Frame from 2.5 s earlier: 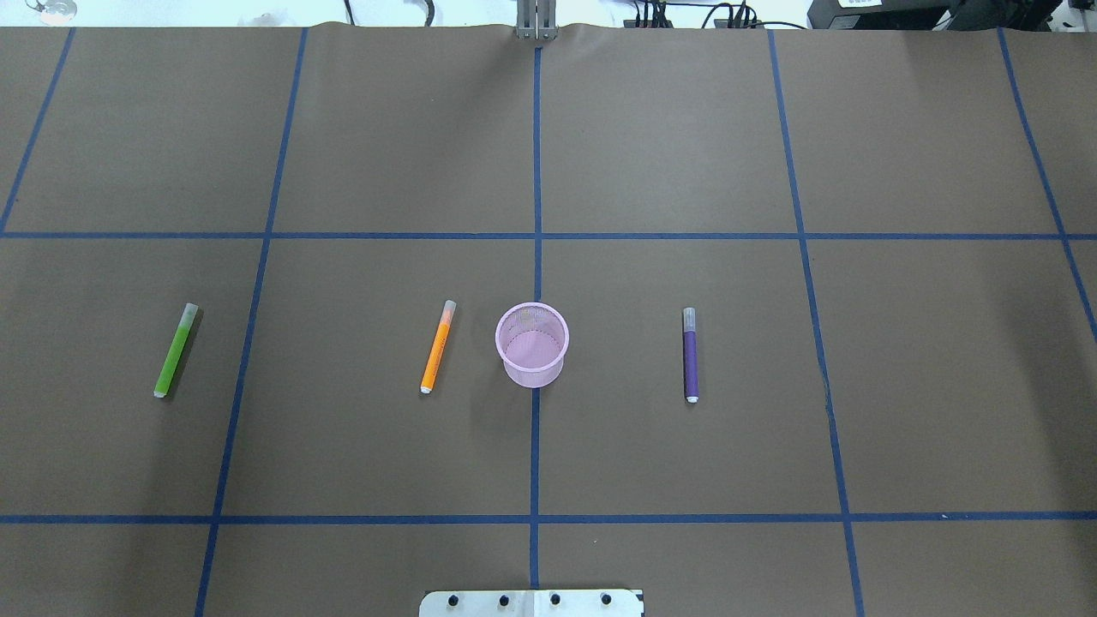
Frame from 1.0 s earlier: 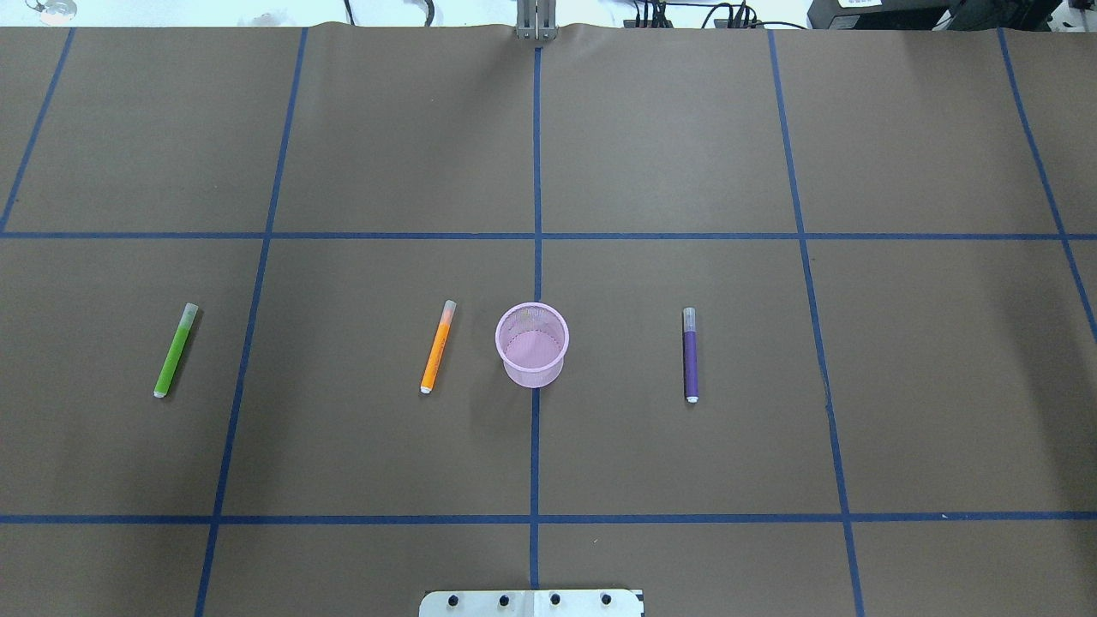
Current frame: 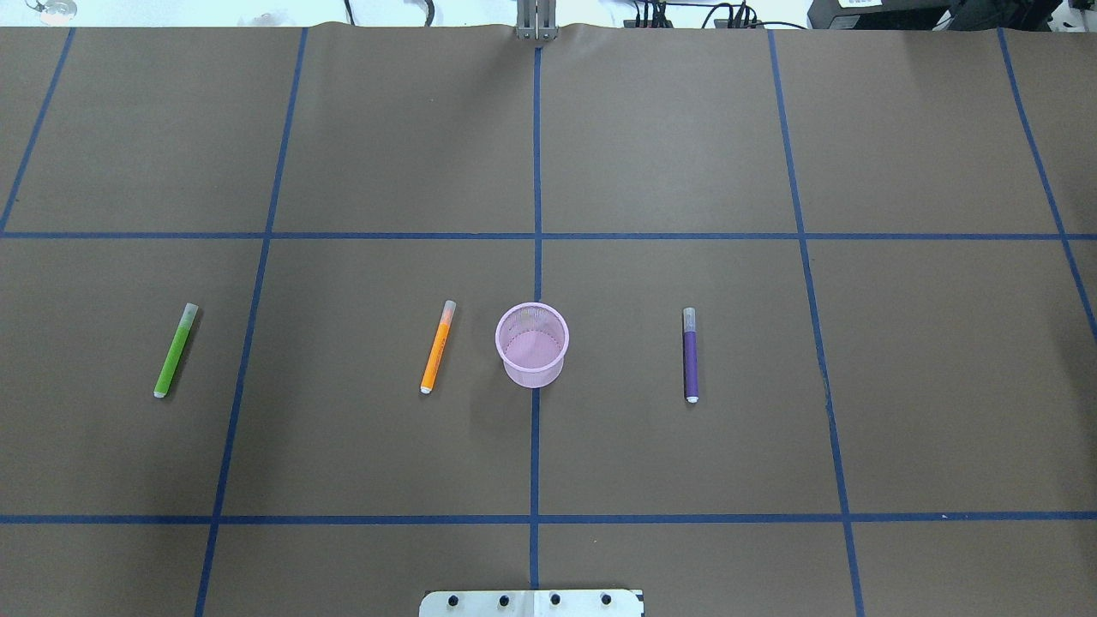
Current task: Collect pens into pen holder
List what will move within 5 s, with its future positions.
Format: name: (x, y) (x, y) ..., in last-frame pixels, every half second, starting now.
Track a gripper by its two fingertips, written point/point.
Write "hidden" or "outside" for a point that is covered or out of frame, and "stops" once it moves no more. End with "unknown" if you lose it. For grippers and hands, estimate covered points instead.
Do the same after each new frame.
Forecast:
yellow marker pen: hidden hidden hidden hidden hidden hidden hidden (1075, 213) (947, 180) (810, 180) (622, 240)
robot's left gripper: outside outside outside outside outside outside outside outside outside outside outside/(16, 246)
robot's right gripper: outside outside outside outside outside outside outside (1064, 212)/(1074, 209) (920, 173)/(928, 169) (771, 175)/(780, 170) (597, 232)/(608, 226)

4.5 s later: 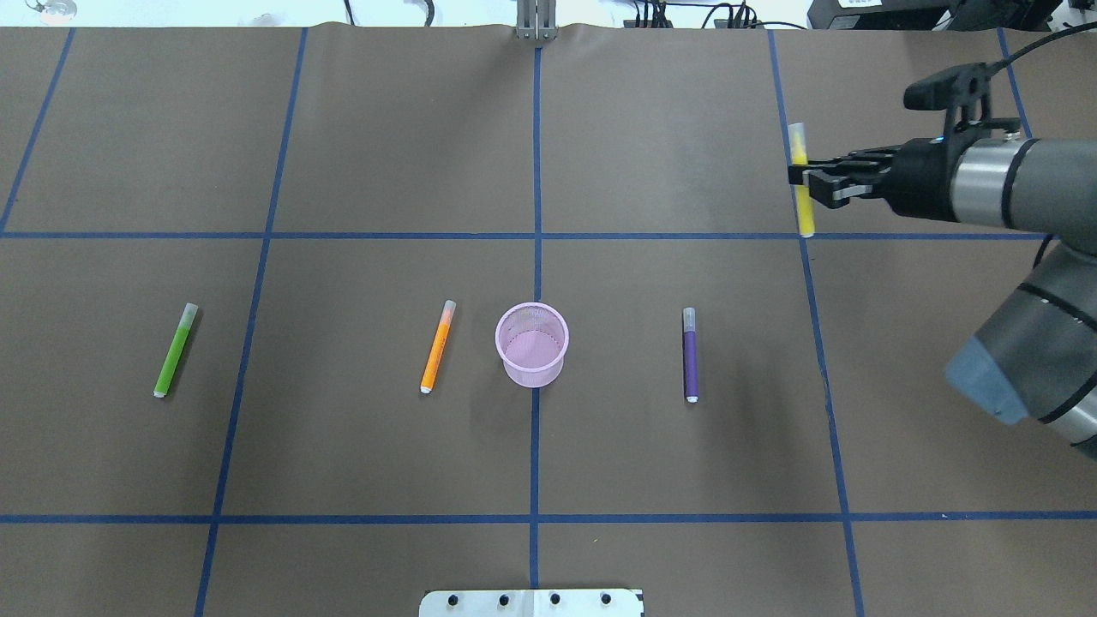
yellow marker pen: (800, 180) (608, 244) (561, 293) (529, 340) stops
robot's left gripper: outside outside/(19, 247) (2, 214)/(35, 253) (2, 215)/(36, 254) (4, 226)/(42, 258) (78, 264)/(133, 280) (135, 300)/(190, 317) (172, 310)/(209, 323) (174, 315)/(200, 325) stops
robot's right gripper: (758, 177)/(767, 172) (588, 236)/(599, 231) (518, 271)/(530, 265) (494, 294)/(525, 279) (497, 266)/(563, 241) (623, 194)/(687, 185) (798, 162)/(860, 153) (908, 162)/(967, 146) (917, 162)/(975, 146) stops

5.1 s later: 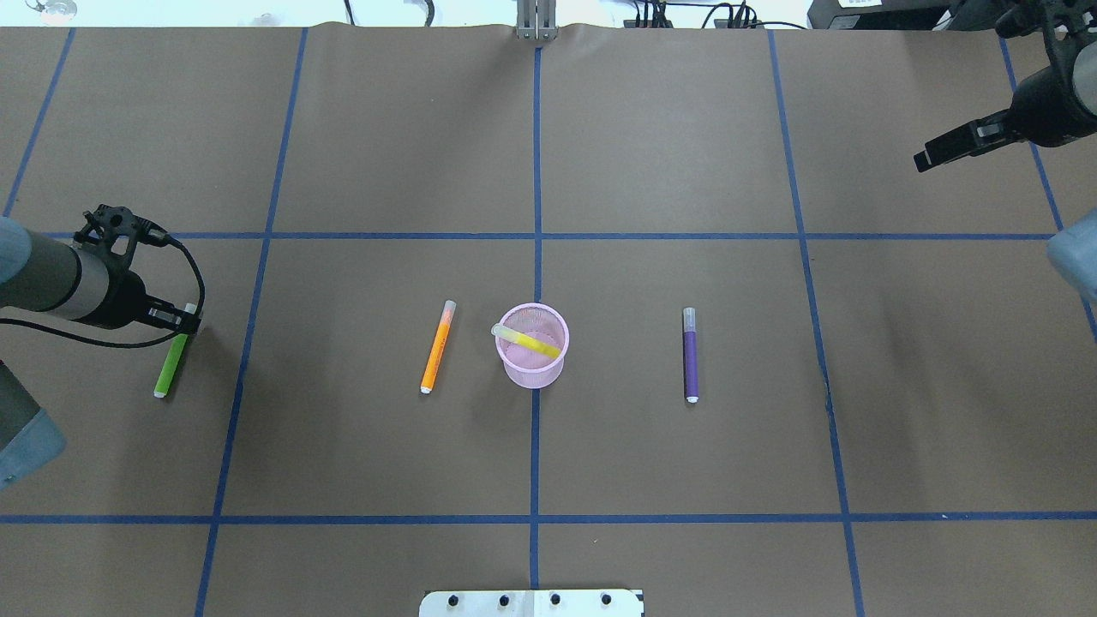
green marker pen: (175, 350) (175, 350) (175, 350) (175, 348) (210, 324) (295, 273) (459, 253) (491, 280) (517, 308) (543, 337) (545, 339)
robot's left gripper: (175, 318)/(199, 327) (176, 319)/(199, 328) (178, 324)/(199, 332) (183, 328)/(199, 334) (201, 315)/(211, 319) (304, 250)/(312, 257) (457, 225)/(464, 233) (530, 239)/(537, 248) (545, 278)/(552, 287) (546, 284)/(564, 306) (524, 270)/(565, 318)

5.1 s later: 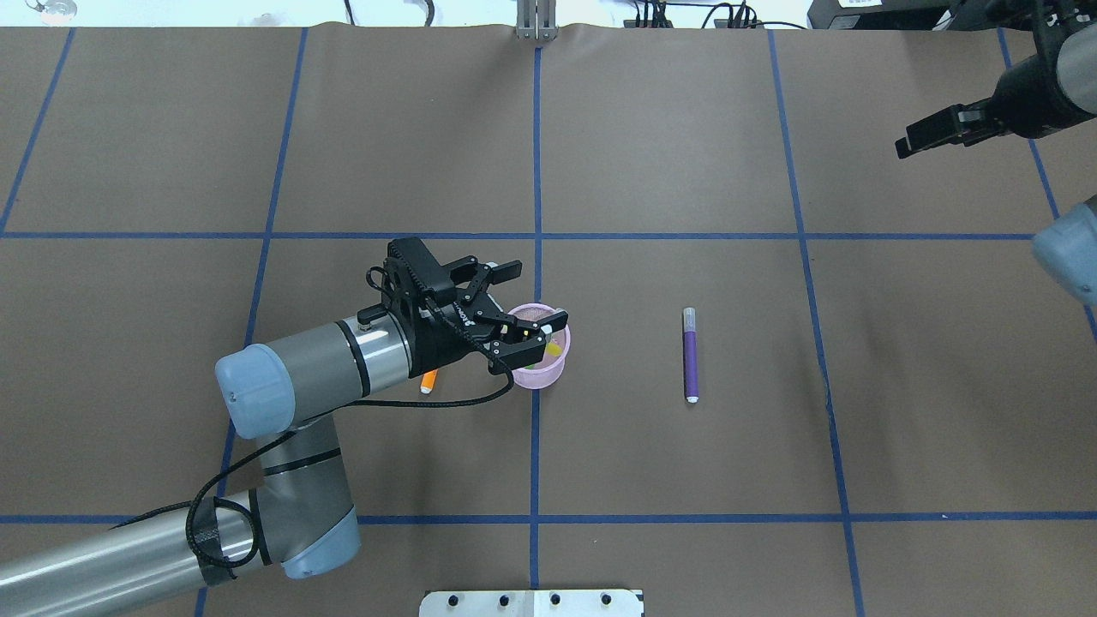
purple marker pen: (691, 355) (691, 355) (691, 355) (691, 355) (691, 355) (691, 355) (691, 355) (691, 355) (691, 355) (691, 355) (678, 328)
robot's left gripper: (523, 269)/(565, 317) (509, 265)/(555, 308) (423, 245)/(476, 280) (326, 235)/(383, 264) stops
robot's right gripper: (899, 152)/(960, 141) (819, 159)/(882, 155) (751, 201)/(815, 206) (703, 274)/(768, 280) (683, 330)/(747, 331) (677, 345)/(741, 345) (667, 338)/(723, 337) (677, 340)/(707, 339) (680, 343)/(707, 343) (678, 350)/(705, 350) (680, 351)/(691, 350)

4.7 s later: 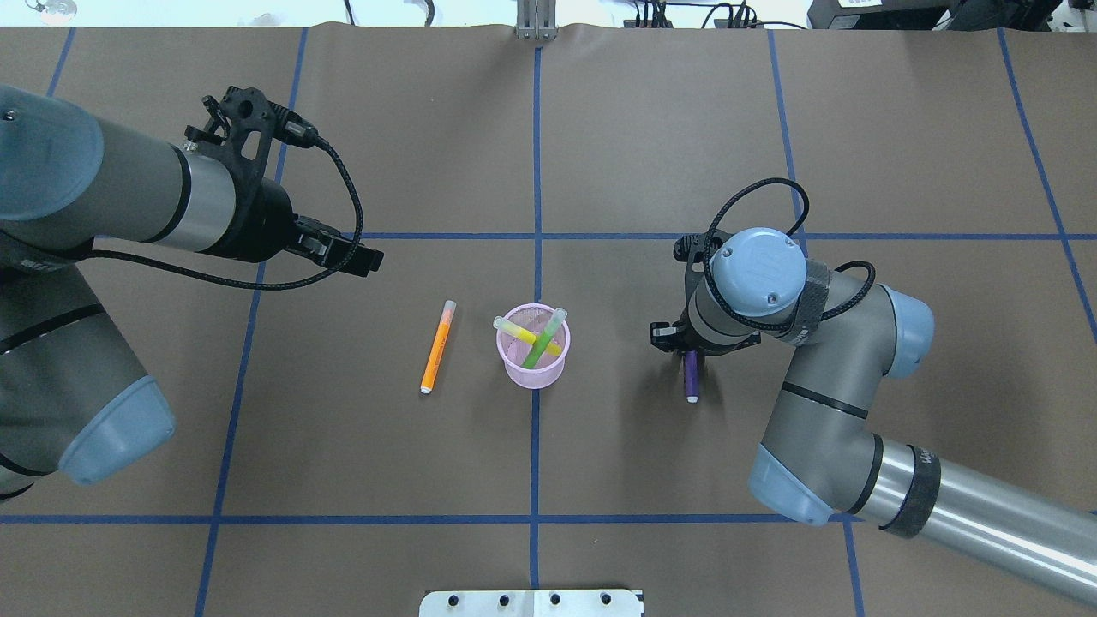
purple marker pen: (691, 355) (672, 314) (653, 272) (619, 240) (556, 254) (540, 297) hidden (530, 358) stops
robot's left gripper: (319, 231)/(377, 261) (319, 232)/(377, 261) (321, 236)/(378, 265) (329, 239)/(385, 269) (329, 240)/(386, 269) (329, 241)/(386, 269) (330, 241)/(386, 270) (333, 251)/(388, 279) (349, 289)/(405, 313) (404, 313)/(456, 337) (423, 323)/(455, 338)
robot's right gripper: (678, 351)/(701, 350) (679, 350)/(690, 350) (675, 291)/(686, 291) (612, 226)/(625, 227) (546, 244)/(559, 246) (531, 289)/(545, 289) (518, 298)/(556, 298) (519, 276)/(593, 279) (609, 204)/(683, 210) (727, 159)/(800, 154) (759, 158)/(831, 150)

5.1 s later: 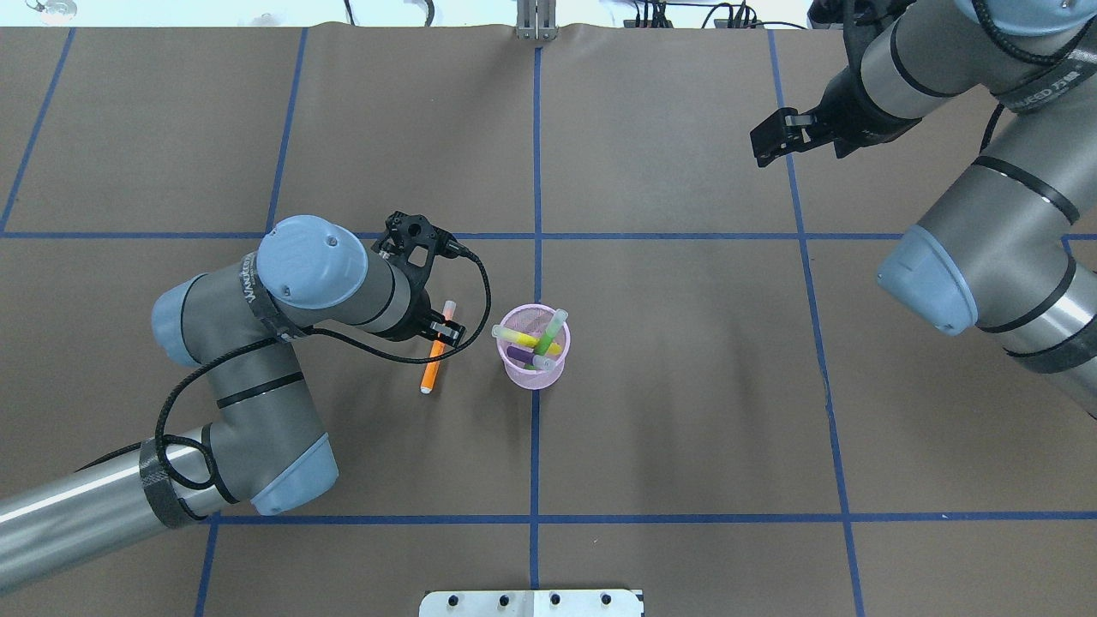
orange marker pen: (439, 346) (439, 346) (441, 347) (447, 337) (455, 317) (482, 291) (533, 266) (544, 287) (548, 303) (546, 314) (545, 324)
robot's left gripper: (423, 323)/(454, 338) (425, 328)/(452, 338) (432, 332)/(460, 340) (444, 339)/(458, 343) (447, 333)/(457, 336) (480, 274)/(491, 278) (533, 253)/(542, 258) (544, 274)/(553, 279) (547, 290)/(556, 295) (534, 287)/(563, 304) (529, 283)/(569, 308)
robot's right gripper: (761, 158)/(833, 150) (770, 158)/(841, 150) (771, 159)/(842, 151) (771, 159)/(842, 152) (771, 159)/(842, 151) (772, 158)/(843, 150) (773, 155)/(844, 148) (773, 154)/(845, 147) (775, 154)/(847, 146) (777, 152)/(849, 145) (791, 137)/(864, 131)

